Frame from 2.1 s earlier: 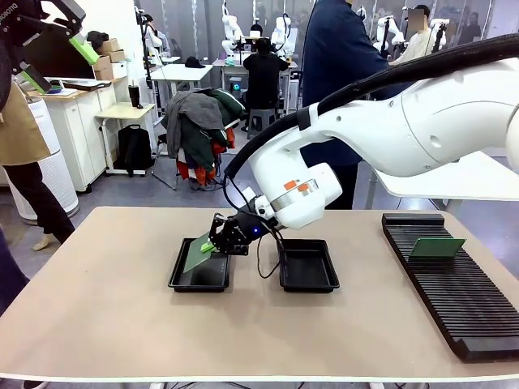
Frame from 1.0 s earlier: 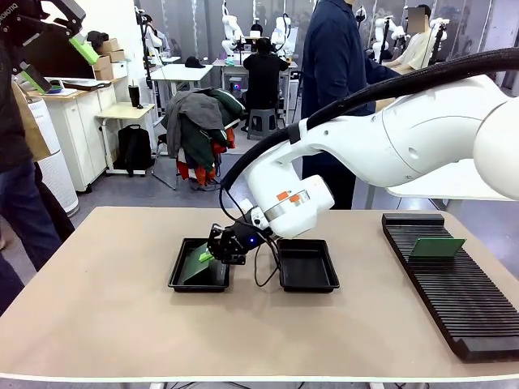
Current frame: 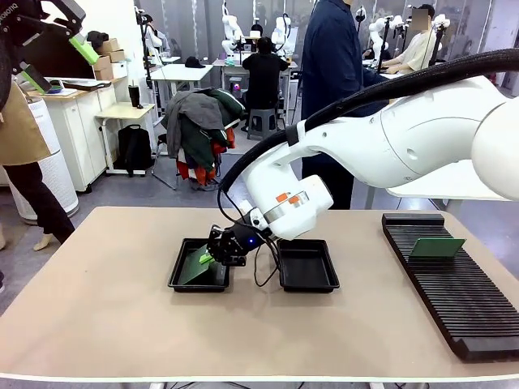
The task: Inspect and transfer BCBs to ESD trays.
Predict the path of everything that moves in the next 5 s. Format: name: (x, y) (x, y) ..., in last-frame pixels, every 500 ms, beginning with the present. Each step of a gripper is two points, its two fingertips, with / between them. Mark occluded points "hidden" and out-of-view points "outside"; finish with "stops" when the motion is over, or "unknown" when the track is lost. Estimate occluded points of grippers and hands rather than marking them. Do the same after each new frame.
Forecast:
green circuit board: (195, 264) (200, 266) (205, 266) (207, 270) stops
robot's left gripper: (94, 62)/(51, 89) (94, 62)/(51, 89) (94, 62)/(51, 89) (94, 62)/(51, 89) (94, 62)/(51, 89) (94, 62)/(51, 89) (94, 62)/(51, 89) (94, 62)/(51, 89) (94, 62)/(51, 89) (94, 63)/(51, 89) (121, 107)/(79, 127)
robot's right gripper: (204, 263)/(201, 260) (209, 264)/(199, 255) (219, 263)/(201, 252) (244, 245)/(211, 235) (250, 233)/(214, 226) (250, 232)/(214, 226) (251, 232)/(214, 226) (251, 232)/(214, 226) (251, 232)/(214, 226) (251, 232)/(214, 226) (253, 227)/(217, 217)

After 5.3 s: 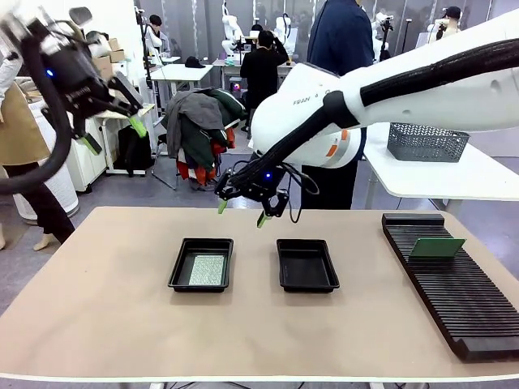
robot's left gripper: (140, 132)/(99, 148) (164, 176)/(124, 188) (185, 201)/(148, 212) (191, 224)/(155, 230) (193, 243)/(159, 245) (194, 257)/(160, 257) (197, 263)/(164, 262) (197, 263)/(164, 262) (195, 264)/(165, 263) (190, 265)/(168, 265) (186, 266)/(175, 266)
robot's right gripper: (257, 224)/(221, 211) (266, 221)/(232, 203) (280, 221)/(249, 200) (292, 225)/(262, 204) stops

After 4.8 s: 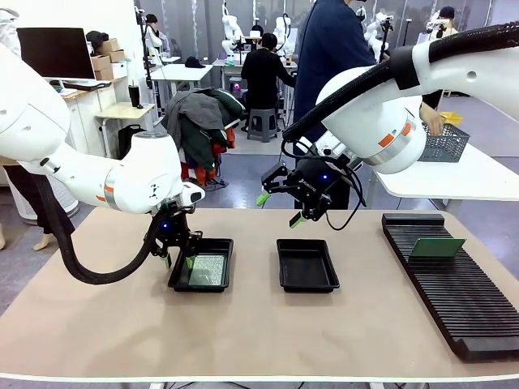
green circuit board: (207, 270) (207, 270) (206, 270) (206, 270) (205, 267) (199, 262) (177, 261) (141, 264) (116, 266) (111, 269) (112, 272)
black ESD tray: (202, 265) (202, 265) (201, 265) (201, 265) (200, 262) (194, 257) (171, 255) (133, 259) (107, 262) (102, 264) (104, 266)
robot's left gripper: (187, 266)/(172, 266) (183, 265)/(178, 265) (181, 265)/(180, 265) (181, 265)/(180, 265) (181, 263)/(180, 263) (176, 254)/(175, 255) (152, 255)/(151, 256) (112, 261)/(111, 261) (86, 263)/(85, 264) stops

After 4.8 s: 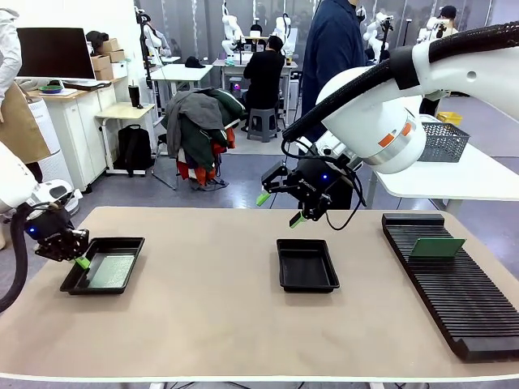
robot's left gripper: (86, 266)/(85, 267) (87, 267)/(86, 267) (93, 265)/(81, 269) (97, 261)/(72, 268) (89, 252)/(57, 258) (80, 237)/(44, 239) stops

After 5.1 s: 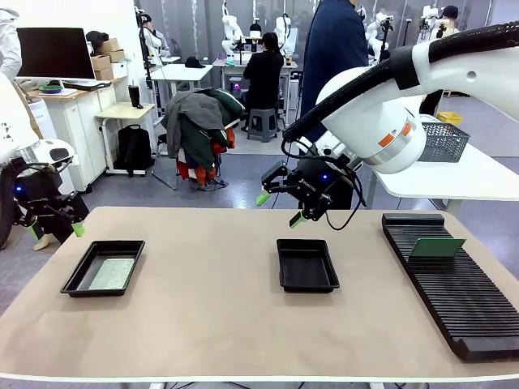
robot's right gripper: (290, 224)/(259, 203) (322, 213)/(292, 198) (405, 188)/(382, 189) (466, 160)/(462, 178) (495, 147)/(508, 174) (507, 151)/outside (508, 151)/outside (508, 152)/outside (483, 182)/(506, 209) (461, 208)/(480, 235) (444, 222)/(461, 247)

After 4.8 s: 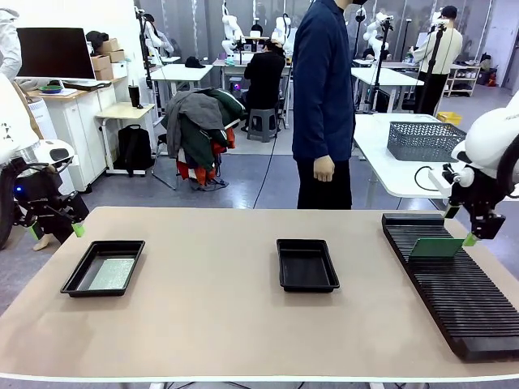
green circuit board: (437, 248) (437, 248) (437, 248) (437, 248) (437, 248) (437, 248) (437, 248) (438, 249) (439, 245) (456, 218) (486, 182)
robot's right gripper: (450, 218)/(468, 243) (439, 226)/(455, 250) (438, 229)/(453, 252) (438, 233)/(450, 252) (438, 239)/(447, 252) (441, 245)/(445, 251) (443, 247)/(443, 247) (443, 247)/(444, 247) (443, 246)/(444, 247) (458, 219)/(458, 219) (493, 180)/(494, 180)

